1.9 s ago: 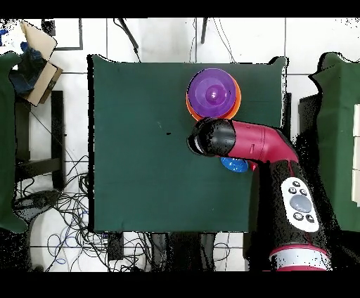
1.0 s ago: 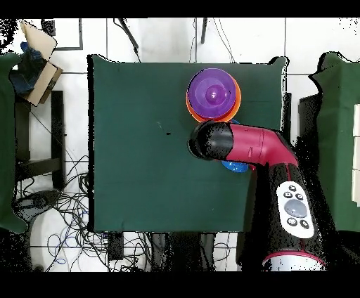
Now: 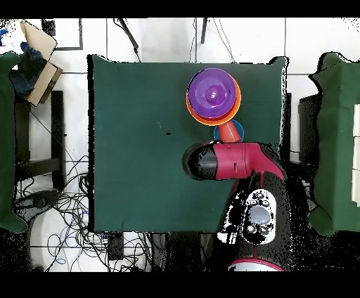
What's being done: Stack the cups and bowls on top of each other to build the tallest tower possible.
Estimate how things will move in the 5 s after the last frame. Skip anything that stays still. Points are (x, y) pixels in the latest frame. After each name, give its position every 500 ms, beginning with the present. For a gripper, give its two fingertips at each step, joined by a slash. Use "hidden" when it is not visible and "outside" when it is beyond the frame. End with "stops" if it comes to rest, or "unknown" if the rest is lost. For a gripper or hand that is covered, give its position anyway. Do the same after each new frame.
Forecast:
gripper: (225, 147)/(233, 155) (231, 150)/(240, 157) (231, 144)/(240, 150) (231, 138)/(239, 145) (231, 137)/(239, 144) (231, 137)/(239, 144) (234, 131)/(241, 139) (229, 132)/(235, 141) (222, 143)/(229, 152) (223, 137)/(230, 147) (225, 139)/(232, 148)

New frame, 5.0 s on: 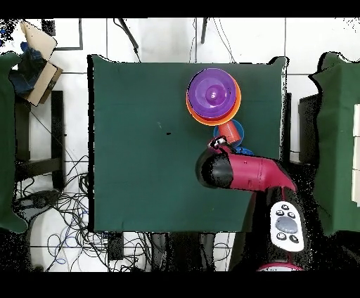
red plastic cup: hidden (263, 168) (263, 168) (264, 168) (269, 164) stops
gripper: (225, 140)/(232, 149) (224, 143)/(231, 151) (220, 143)/(227, 151) (219, 148)/(226, 155) (223, 156)/(230, 163) (226, 159)/(234, 166) (229, 156)/(237, 163) (230, 157)/(238, 165) (226, 154)/(234, 161) (227, 154)/(234, 160) (228, 161)/(237, 167)

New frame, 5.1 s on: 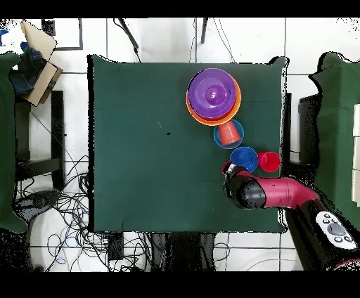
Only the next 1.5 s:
small blue bowl: (244, 160) (242, 165) (236, 169) (238, 170)
gripper: (226, 162)/(234, 167) (214, 163)/(224, 167) (213, 162)/(223, 165) (226, 159)/(235, 163)

